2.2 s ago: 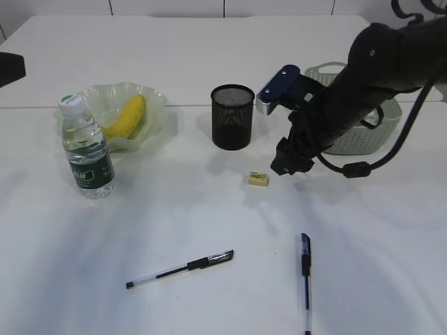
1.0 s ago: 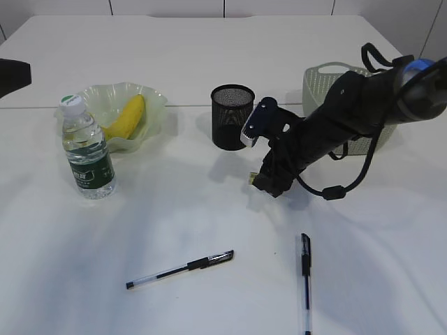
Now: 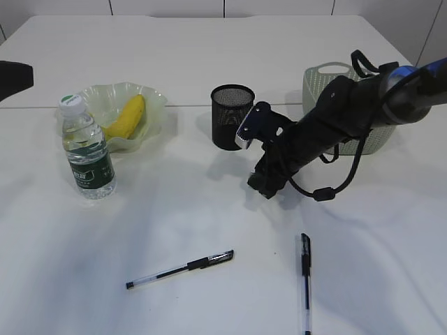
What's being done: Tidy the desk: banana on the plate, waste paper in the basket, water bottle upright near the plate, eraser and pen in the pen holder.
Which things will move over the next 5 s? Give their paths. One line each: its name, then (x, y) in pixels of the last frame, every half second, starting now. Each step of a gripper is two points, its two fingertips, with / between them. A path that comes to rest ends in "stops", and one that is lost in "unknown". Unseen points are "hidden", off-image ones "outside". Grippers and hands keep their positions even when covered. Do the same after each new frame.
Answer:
small yellow eraser: hidden (255, 187) (255, 183) (255, 188) (255, 190) (255, 191) (257, 192) (254, 195) (254, 197) (256, 198) (258, 199)
robot's left gripper: outside/(26, 75) outside/(26, 75) outside/(26, 77) outside/(27, 77) outside/(27, 78) outside/(29, 78) outside/(30, 78) outside/(32, 79) outside/(34, 79) stops
robot's right gripper: (253, 186)/(258, 174) (251, 193)/(255, 183) (250, 176)/(254, 166) (250, 173)/(254, 163) (248, 178)/(257, 167) (237, 185)/(249, 174) (248, 187)/(261, 178) (240, 195)/(253, 184) (244, 196)/(256, 187) (247, 199)/(255, 192) (250, 199)/(257, 194)

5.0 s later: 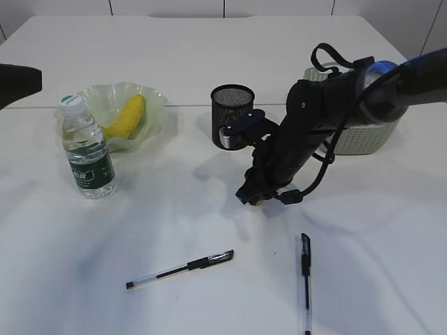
small yellow eraser: (258, 199) (263, 178) (264, 139) (265, 97) hidden hidden hidden hidden hidden hidden (226, 135)
robot's right gripper: (250, 199)/(257, 194) (255, 181)/(261, 175) (250, 130)/(257, 124) (259, 94)/(266, 89) (254, 78)/(261, 73) (240, 79)/(247, 75) (236, 91)/(243, 87) (236, 84)/(243, 80) (233, 89)/(240, 85) (230, 90)/(242, 84) (230, 94)/(242, 88)

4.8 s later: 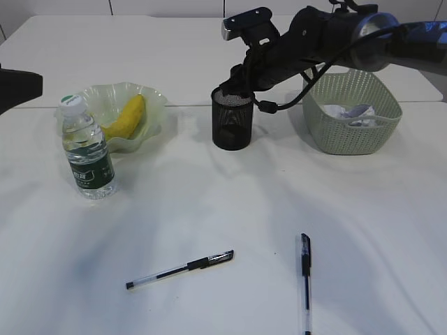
robot's left gripper: (3, 74)/(36, 84) (3, 75)/(36, 85) (6, 75)/(39, 86) (7, 76)/(40, 86) (11, 77)/(43, 87) (12, 77)/(43, 87) stops
robot's right gripper: (230, 90)/(242, 84) (232, 84)/(244, 78) (255, 88)/(268, 82) (270, 57)/(286, 54) (293, 40)/(310, 39) (316, 126)/(334, 124) (319, 221)/(337, 218) (312, 243)/(330, 242) (306, 246)/(323, 246) (297, 255)/(314, 255) (296, 261)/(313, 262)

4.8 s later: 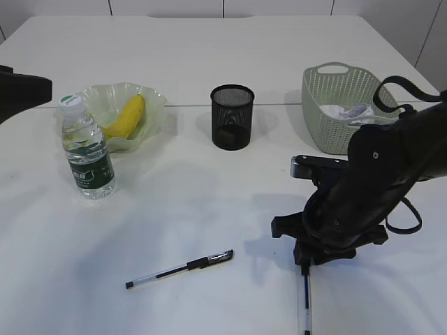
clear pen with black grip: (306, 285) (316, 287) (327, 287) (335, 250) (336, 232) (324, 192) (308, 147) (290, 108) (274, 79) (267, 65) (275, 56)
robot's right gripper: (296, 261)/(313, 262) (304, 262)/(311, 262) (311, 260)/(316, 260) (318, 208)/(322, 208) (322, 203)/(325, 203) (313, 159)/(316, 159) (300, 121)/(303, 121) (285, 83)/(289, 82) (264, 56)/(267, 55) (262, 46)/(265, 45) (292, 30)/(295, 29)

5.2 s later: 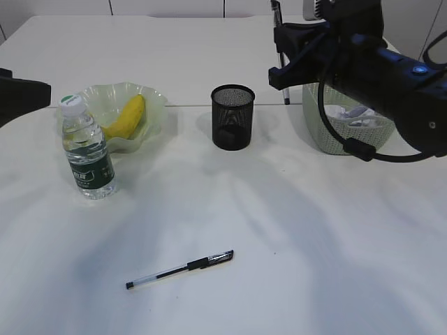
clear pen with black grip: (281, 51) (256, 108) (249, 226) (249, 262) stops
robot's left gripper: (14, 82)/(44, 94) (10, 81)/(42, 93) (7, 81)/(39, 92) (7, 81)/(39, 92) (12, 84)/(43, 96) (20, 88)/(49, 101) (26, 99)/(54, 113) (28, 101)/(55, 115) stops
robot's right gripper: (280, 35)/(282, 34) (257, 23)/(257, 23) (257, 29)/(257, 29) (244, 41)/(244, 41) (245, 35)/(246, 34) (244, 43)/(254, 33) (248, 102)/(265, 85) (257, 141)/(274, 114) (249, 170)/(259, 139) (240, 194)/(248, 165) (258, 180)/(261, 150)

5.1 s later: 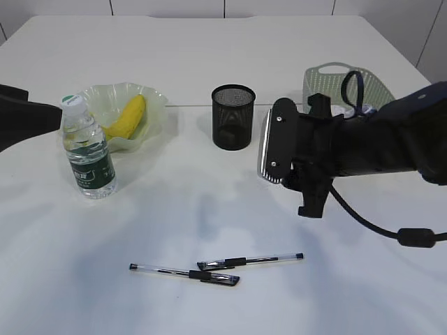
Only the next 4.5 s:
clear pen with black grip: (249, 262) (249, 262) (249, 262) (249, 262) (249, 262) (249, 262) (249, 262) (249, 262) (249, 269) (249, 271)
robot's left gripper: (28, 103)/(55, 117) (28, 103)/(55, 117) (25, 101)/(53, 115) (17, 93)/(45, 109) stops
robot's right gripper: (269, 174)/(272, 146) (313, 165)/(319, 141) (351, 195)/(361, 175) (296, 255)/(296, 225) (275, 267)/(269, 234) (253, 267)/(247, 238) (240, 274)/(235, 246) (235, 269)/(232, 255) (234, 280)/(231, 267) (234, 282)/(231, 267)

